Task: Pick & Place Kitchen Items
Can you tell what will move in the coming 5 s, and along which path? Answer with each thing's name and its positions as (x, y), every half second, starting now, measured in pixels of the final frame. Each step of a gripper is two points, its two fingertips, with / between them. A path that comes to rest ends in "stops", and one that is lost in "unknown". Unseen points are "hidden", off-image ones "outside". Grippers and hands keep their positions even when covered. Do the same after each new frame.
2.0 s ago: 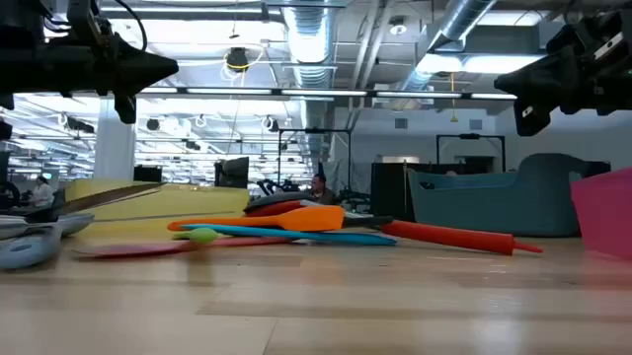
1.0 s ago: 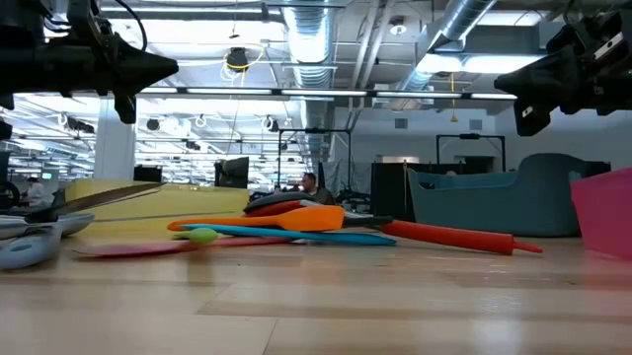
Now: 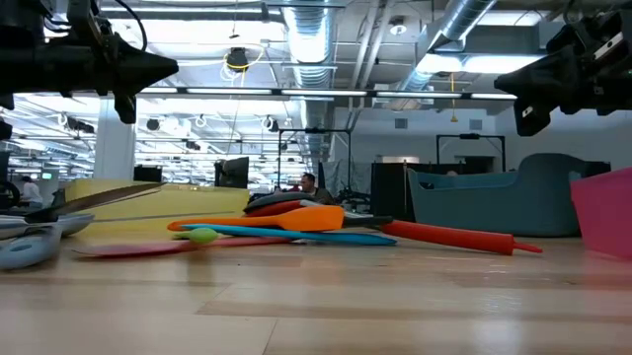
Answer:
robot's left gripper: (178, 68)/(178, 68) (178, 68)/(178, 68) (178, 67)/(178, 67) (177, 61)/(177, 61) (175, 51)/(175, 51) (171, 35)/(171, 35) outside outside (201, 5)/outside (137, 91)/(101, 60) (147, 165)/(106, 146)
robot's right gripper: (495, 84)/(494, 85) (495, 83)/(494, 85) (496, 83)/(494, 85) (495, 84)/(494, 85) (500, 45)/(499, 48) (499, 30)/(498, 33) (493, 44)/(492, 47) (490, 53)/(488, 58) (490, 53)/(488, 58) (490, 55)/(488, 60) (486, 72)/(485, 77)

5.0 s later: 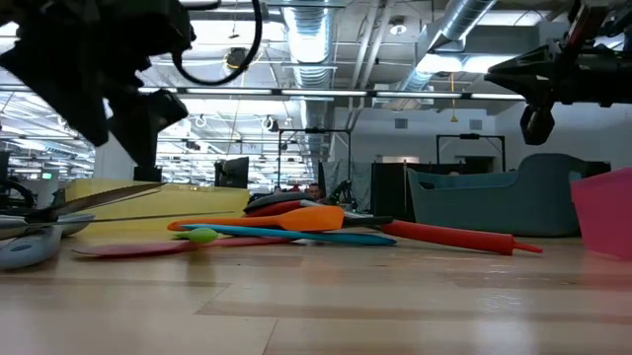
robot's left gripper: (147, 165)/(106, 146) (126, 214)/(75, 195) (91, 232)/(50, 214) (78, 218)/(74, 216) (81, 215)/(80, 215) (150, 107)/(150, 107) (159, 110)/(158, 108) (50, 170)/(10, 146) (21, 201)/outside (29, 240)/outside (15, 243)/outside
robot's right gripper: (486, 72)/(485, 77) (486, 75)/(485, 80) (485, 79)/(484, 84) (484, 87)/(483, 91) (483, 88)/(483, 91) (483, 88)/(483, 92) (483, 95)/(483, 98) stops

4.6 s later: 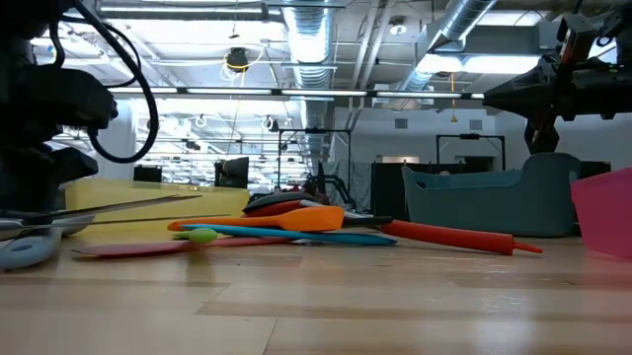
black-handled serrated knife: (77, 211) (72, 192) (82, 164) (154, 96) (181, 117) (158, 157) (136, 177) hidden hidden hidden hidden
robot's left gripper: (28, 245)/outside (9, 242)/outside (20, 162)/(11, 156) (186, 59)/(188, 54) (185, 134)/(188, 132) (146, 159)/(149, 158) (131, 187)/(135, 187) (137, 209)/(141, 210) (136, 215)/(142, 216) (148, 199)/(164, 199) (178, 140)/(190, 122)
robot's right gripper: (483, 98)/(483, 102) (483, 98)/(483, 102) (483, 98)/(483, 102) (483, 99)/(482, 102) (482, 100)/(482, 102) (482, 100)/(482, 102) (482, 100)/(481, 102) (482, 100)/(481, 102) (482, 100)/(481, 102) (482, 100)/(481, 103) (485, 67)/(484, 74)

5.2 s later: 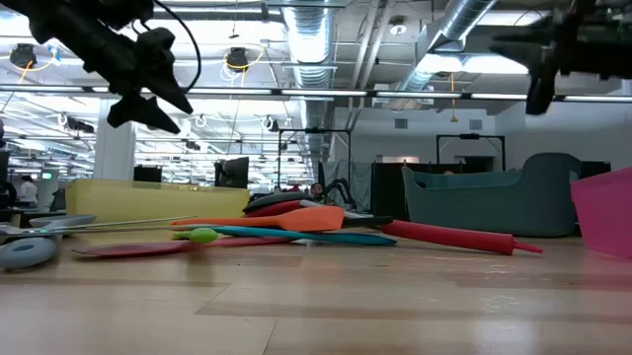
orange spatula: (269, 220) (269, 220) (269, 220) (269, 220) (269, 220) (269, 220) (269, 220) (265, 225) (270, 226) (287, 183) (307, 129)
robot's left gripper: (180, 129)/(190, 113) (180, 129)/(191, 114) (180, 129)/(191, 114) (181, 121)/(191, 104) (177, 92)/(182, 71) stops
robot's right gripper: (492, 37)/(490, 45) (428, 48)/(429, 54) (350, 98)/(351, 101) (260, 127)/(265, 129) (185, 173)/(205, 171) (218, 215)/(237, 211) (212, 218)/(229, 212) (219, 232)/(233, 226) (231, 235)/(236, 233) (233, 225)/(234, 225) (220, 132)/(220, 132)

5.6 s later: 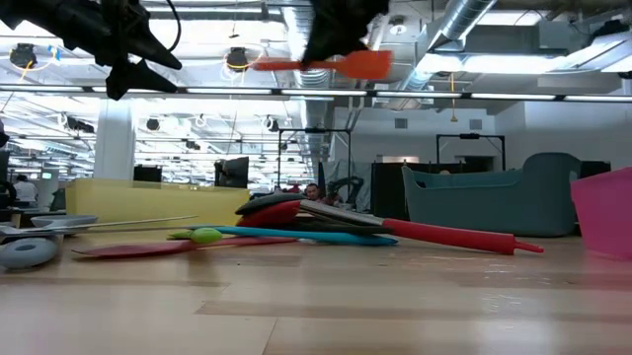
orange spatula: (332, 65) (438, 109) (484, 159) hidden hidden hidden hidden hidden hidden hidden hidden
blue spatula: (294, 235) (294, 235) (294, 235) (294, 235) (294, 235) (294, 235) (294, 235) (294, 235) (296, 235) (304, 234) (308, 210)
robot's left gripper: (177, 90)/(181, 71) (177, 91)/(182, 73) (175, 95)/(182, 80) (175, 95)/(182, 80) (175, 95)/(182, 80) (181, 100)/(181, 73) (184, 107)/(182, 82) stops
robot's right gripper: (305, 68)/(306, 69) (418, 109)/(418, 109) (468, 165)/(468, 165) (472, 204)/(472, 204) (473, 212)/(476, 211) (422, 127)/(432, 134) (355, 102)/(357, 117) (292, 164)/(293, 173) (285, 244)/(290, 242) (295, 246)/(297, 245) (292, 209)/(292, 209)

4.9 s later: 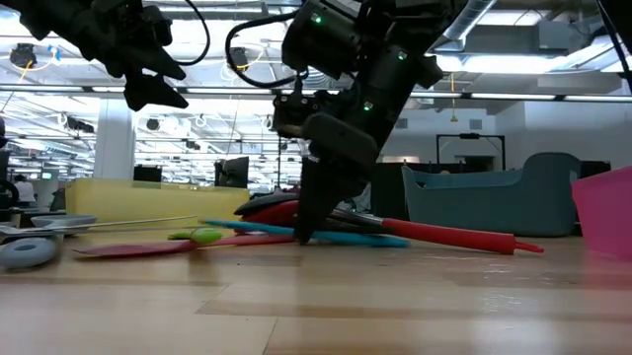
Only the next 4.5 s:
blue spatula: (310, 234) hidden hidden hidden hidden (484, 183) (484, 190) hidden hidden hidden
robot's left gripper: (186, 104)/(184, 80) (187, 103)/(185, 79) (190, 101)/(188, 77) (193, 101)/(193, 80) (194, 101)/(195, 81) stops
robot's right gripper: (296, 236)/(296, 236) (290, 93)/(291, 94) outside (416, 31)/(416, 31) (471, 151)/(471, 151) (487, 195)/(487, 195) (488, 213)/(491, 212) (435, 148)/(447, 152) (361, 110)/(370, 123) (339, 176)/(350, 188)

